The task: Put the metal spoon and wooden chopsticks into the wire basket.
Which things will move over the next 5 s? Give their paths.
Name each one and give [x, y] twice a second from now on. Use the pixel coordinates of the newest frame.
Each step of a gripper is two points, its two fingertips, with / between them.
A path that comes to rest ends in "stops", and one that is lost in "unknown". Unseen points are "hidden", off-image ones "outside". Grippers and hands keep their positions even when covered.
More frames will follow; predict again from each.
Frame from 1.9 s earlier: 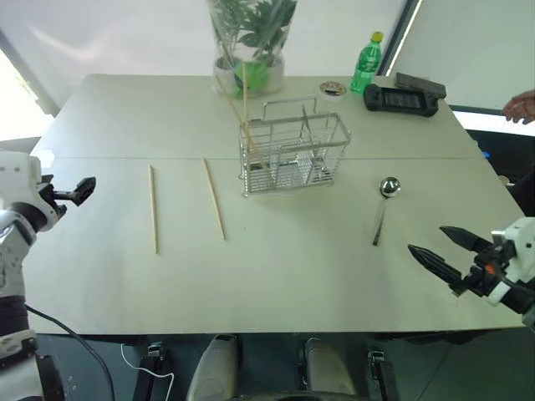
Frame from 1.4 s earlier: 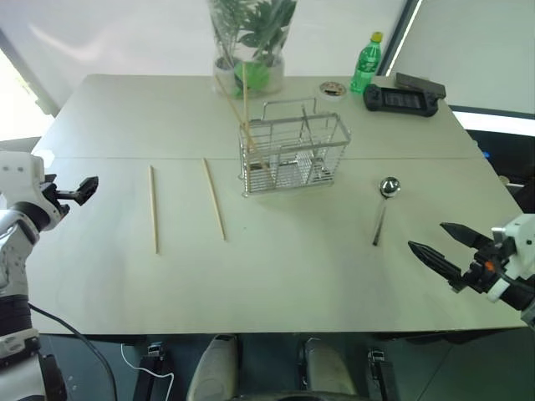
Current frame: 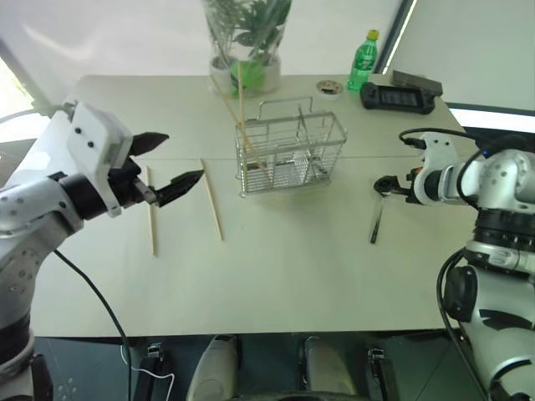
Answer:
metal spoon: [381, 207] [376, 205] [373, 205] [403, 152] [378, 40] [314, 109] [311, 137] [311, 137] [320, 137] [322, 137] [325, 138]
wooden chopstick: [151, 211] [146, 213] [143, 215] [143, 214] [143, 214] [139, 216] [141, 214] [141, 214] [150, 211] [151, 211] [155, 209]
wooden chopstick: [211, 200] [207, 201] [202, 202] [203, 202] [203, 202] [201, 203] [202, 202] [202, 202] [210, 200] [211, 200] [214, 199]
left gripper: [204, 171]/[169, 137] [208, 190]/[175, 153] [219, 217]/[193, 174] [218, 215]/[193, 172] [215, 195]/[189, 154] [217, 189]/[190, 146] [216, 186]/[189, 144] [165, 170]/[129, 145] [151, 182]/[119, 173] [159, 184]/[132, 181] [159, 180]/[149, 180]
right gripper: [374, 186]/[404, 181] [361, 195]/[389, 190] [367, 197]/[378, 195] [400, 138]/[407, 137] [387, 8]/[394, 7] [314, 92]/[321, 90] [296, 99]/[332, 99] [344, 102]/[351, 84] [333, 182]/[342, 152] [332, 200]/[343, 169] [332, 204]/[343, 174]

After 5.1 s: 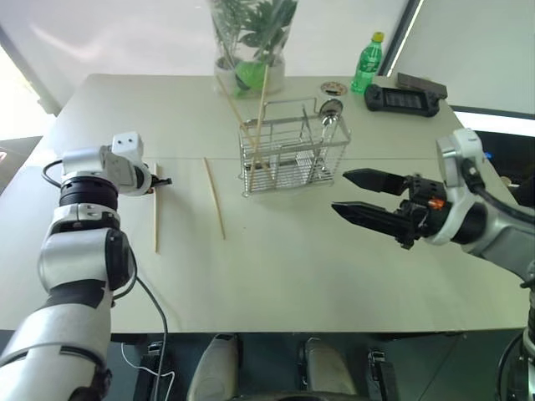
wooden chopstick: [155, 208] [124, 69] [251, 77] [247, 104] [244, 132] [247, 128] [247, 128] [249, 128] stops
wooden chopstick: [215, 199] [217, 198] [212, 200] [212, 200] [212, 200] [215, 199] [215, 199] [201, 147] [184, 82] [167, 17] [216, 50]
left gripper: [158, 180]/[152, 180] [113, 35]/[107, 36] [254, 12]/[248, 12] [243, 20]/[218, 15] [232, 28]/[187, 18] [160, 129]/[124, 126] [216, 170]/[191, 166] outside outside outside outside
right gripper: [332, 205]/[343, 175] [335, 206]/[349, 177] [333, 209]/[349, 182] [334, 203]/[351, 178] [335, 198]/[352, 174] [330, 200]/[347, 175] [327, 200]/[344, 175] [328, 204]/[345, 179] [330, 209]/[347, 183] stops

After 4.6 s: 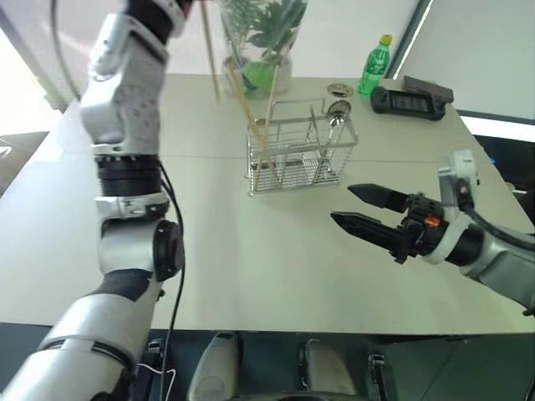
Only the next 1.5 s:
metal spoon: [331, 140] [327, 139] [323, 138] [318, 137]
wooden chopstick: [255, 128] [251, 128] [247, 129] [241, 130]
wooden chopstick: [205, 18] [218, 58] [232, 98] [240, 131]
right gripper: [330, 214]/[347, 187] [333, 211]/[350, 185] [335, 209]/[354, 184] [339, 206]/[361, 181]

